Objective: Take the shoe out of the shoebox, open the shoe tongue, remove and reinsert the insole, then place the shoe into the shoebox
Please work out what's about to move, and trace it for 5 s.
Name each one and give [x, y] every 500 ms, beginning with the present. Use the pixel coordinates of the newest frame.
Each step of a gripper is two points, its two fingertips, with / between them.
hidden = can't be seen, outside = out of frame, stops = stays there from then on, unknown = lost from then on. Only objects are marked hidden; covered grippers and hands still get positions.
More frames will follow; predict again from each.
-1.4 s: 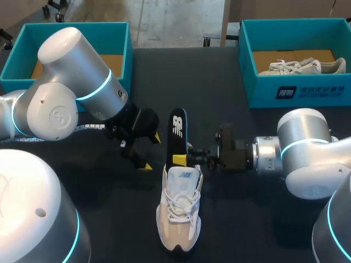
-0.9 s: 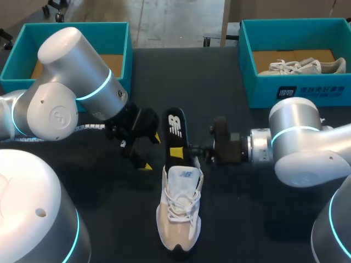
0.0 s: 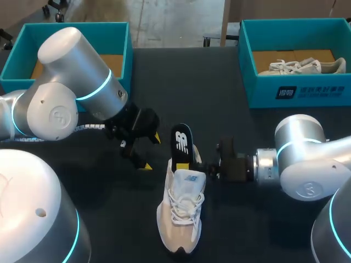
white and beige sneaker: [181, 204] [183, 203] [185, 201] [186, 201] [188, 204] stops
black insole with white logo: [183, 175] [181, 172] [179, 168] [179, 172] [182, 179] [180, 180] stops
robot's right gripper: [176, 168]/[176, 167] [171, 163]/[172, 160] [170, 154]/[172, 151] [168, 156]/[168, 156] [175, 165]/[175, 165] [172, 167]/[172, 165] [170, 162]/[171, 159] [168, 157]/[171, 155] [172, 163]/[176, 161] [168, 160]/[173, 160] [168, 161]/[168, 160]

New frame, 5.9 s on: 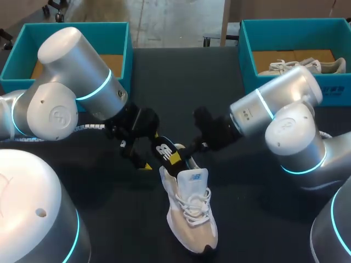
robot's left gripper: [156, 144]/[149, 168] [156, 144]/[149, 168] [156, 144]/[149, 168] [156, 144]/[149, 168] [157, 142]/[149, 166] [150, 137]/[142, 162] [141, 133]/[131, 159] [132, 128]/[121, 154] [128, 128]/[117, 154] [117, 124]/[103, 150] [103, 114]/[87, 138]
robot's right gripper: [171, 162]/[171, 162] [172, 165]/[172, 165] [172, 167]/[173, 167] [173, 171]/[173, 171] [169, 172]/[170, 172] [165, 171]/[170, 169] [166, 165]/[173, 162] [167, 160]/[176, 156] [169, 160]/[180, 155] [170, 152]/[179, 148] [174, 141]/[176, 140]

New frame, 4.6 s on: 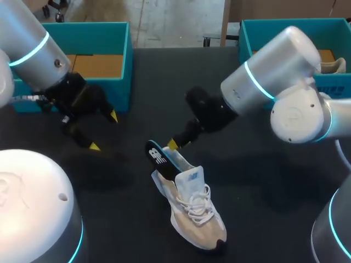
black insole with white logo: [178, 181] [178, 181] [178, 181] [178, 181] [178, 181] [178, 181] [178, 182] [181, 185] [186, 194] [187, 197] [187, 197]
robot's left gripper: [114, 123]/[100, 149] [100, 111]/[83, 135] [99, 109]/[82, 131] [95, 107]/[74, 127] [94, 103]/[71, 121] [91, 103]/[68, 121] stops
robot's right gripper: [170, 149]/[178, 146] [174, 140]/[175, 140] [171, 139]/[171, 139] [165, 149]/[165, 149] [155, 149]/[155, 149] [160, 161]/[160, 161] [171, 164]/[171, 164] [175, 167]/[175, 167] [178, 175]/[178, 175] [176, 173]/[176, 173] [181, 176]/[181, 176]

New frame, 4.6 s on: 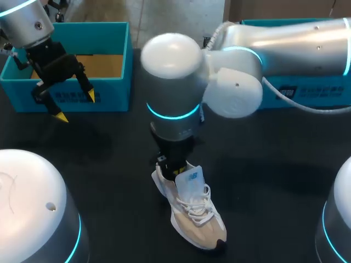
robot's right gripper: [177, 173]/[177, 173] [182, 177]/[182, 177] [185, 185]/[185, 185] [190, 194]/[190, 194] [182, 175]/[182, 175] [190, 180]/[190, 180] [194, 186]/[194, 186] [197, 202]/[197, 202] [189, 182]/[189, 182] [178, 168]/[178, 168] [179, 184]/[179, 184]

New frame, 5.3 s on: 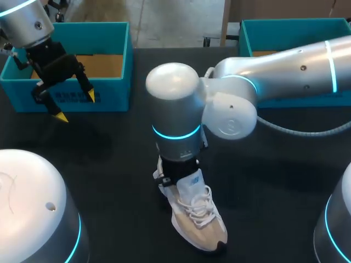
white and beige sneaker: [191, 202] [191, 202] [191, 202] [191, 202] [190, 202] [190, 202] [190, 201] [189, 200] [185, 199] [179, 200] [179, 204]
black insole with white logo: [189, 202] [189, 202] [189, 202] [189, 202] [189, 203] [189, 203] [189, 202] [188, 201] [184, 200] [179, 200] hidden
robot's right gripper: [183, 197]/[183, 197] [174, 178]/[174, 178] [168, 164]/[168, 164] [173, 169]/[173, 169] [178, 179]/[178, 179] [175, 178]/[175, 178] [173, 160]/[173, 160] [172, 158]/[172, 158] [172, 159]/[172, 159] [174, 164]/[174, 164] [174, 176]/[174, 176]

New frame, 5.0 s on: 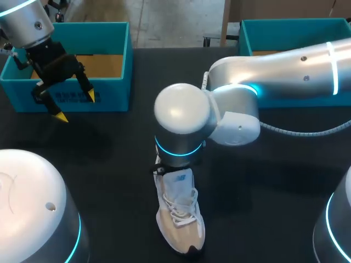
robot's right gripper: [174, 176]/[174, 176] [175, 181]/[175, 181] [171, 158]/[171, 158] [172, 162]/[172, 162] [174, 177]/[174, 177] [173, 172]/[173, 172] [174, 177]/[174, 177] [173, 178]/[173, 178] [172, 178]/[172, 178] [173, 178]/[173, 178] [172, 173]/[175, 172]

